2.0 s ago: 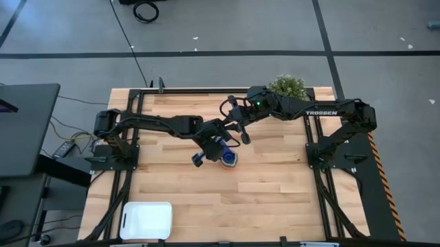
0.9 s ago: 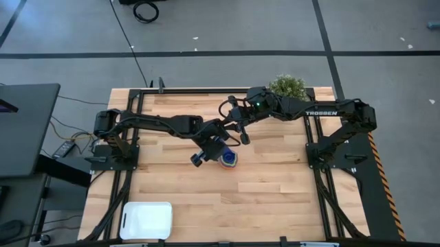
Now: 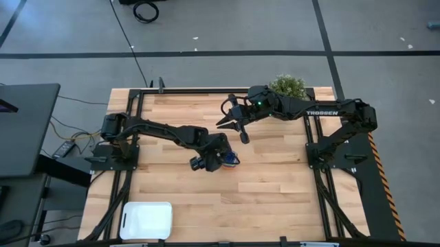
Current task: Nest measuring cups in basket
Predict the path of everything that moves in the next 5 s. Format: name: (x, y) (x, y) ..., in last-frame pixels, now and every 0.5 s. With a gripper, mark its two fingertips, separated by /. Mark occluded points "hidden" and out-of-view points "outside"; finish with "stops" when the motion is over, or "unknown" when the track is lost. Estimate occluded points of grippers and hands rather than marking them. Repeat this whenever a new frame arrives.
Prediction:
robot's left gripper: (224, 160)/(213, 166) (227, 156)/(216, 162) (228, 156)/(217, 160) (228, 155)/(216, 157) (229, 155)/(217, 157) (230, 159)/(218, 160) (230, 157)/(219, 160) (228, 158)/(221, 159) (228, 159)/(222, 160) (228, 160)/(222, 161) (229, 163)/(223, 165)

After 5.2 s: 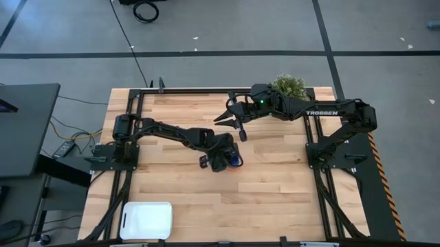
stack of nested measuring cups: (232, 158) (233, 158) (234, 157) (233, 156) (231, 155) (230, 153) (230, 151) (233, 148) stops
robot's left gripper: (229, 164)/(224, 166) (232, 164)/(228, 166) (233, 163)/(229, 166) (233, 162)/(229, 165) (230, 161)/(226, 165) (228, 161)/(225, 166) (227, 160)/(226, 162) (227, 154)/(226, 155) (229, 154)/(228, 155) (230, 153)/(228, 155) (230, 148)/(227, 152)

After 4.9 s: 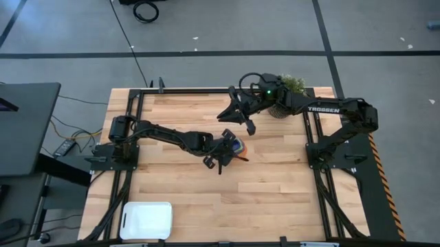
robot's left gripper: (230, 148)/(227, 151) (230, 147)/(228, 150) (224, 141)/(223, 145) (223, 130)/(221, 134) (226, 129)/(224, 132) (234, 140)/(232, 144) (238, 142)/(236, 145) (240, 144)/(238, 148) (241, 129)/(240, 133) (227, 131)/(226, 135) (228, 135)/(226, 139)
robot's right gripper: (218, 120)/(217, 117) (233, 115)/(231, 113) (254, 122)/(252, 119) (272, 130)/(271, 128) (276, 143)/(274, 140) (274, 137)/(272, 134) stops

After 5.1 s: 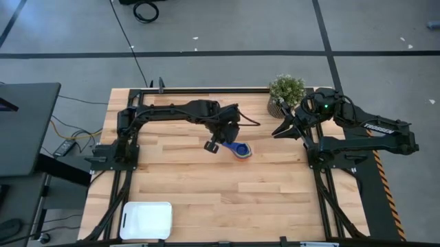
robot's left gripper: (228, 136)/(226, 140) (227, 131)/(226, 136) (227, 133)/(226, 137) (228, 139)/(228, 142) (231, 138)/(231, 142) (232, 136)/(232, 139) (234, 135)/(233, 144) (236, 132)/(235, 144) (235, 131)/(236, 143) (240, 131)/(239, 144) (236, 135)/(231, 147)

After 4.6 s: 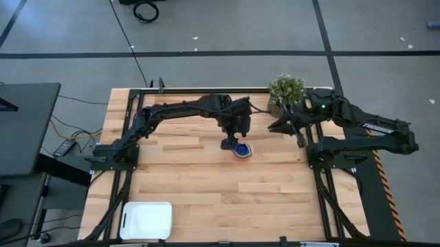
robot's left gripper: (240, 133)/(237, 145) (236, 135)/(231, 147) (236, 138)/(230, 149) (234, 140)/(229, 151) (234, 141)/(230, 151) (235, 141)/(231, 152) (235, 142)/(231, 153) (236, 142)/(231, 153) (237, 143)/(233, 154) (241, 141)/(237, 153) (240, 141)/(236, 152)
robot's right gripper: (269, 131)/(268, 128) (267, 137)/(267, 135) (268, 143)/(267, 140) (269, 143)/(268, 141) (269, 144)/(268, 141) (269, 144)/(268, 142) (268, 143)/(267, 141) (266, 141)/(265, 138) stops

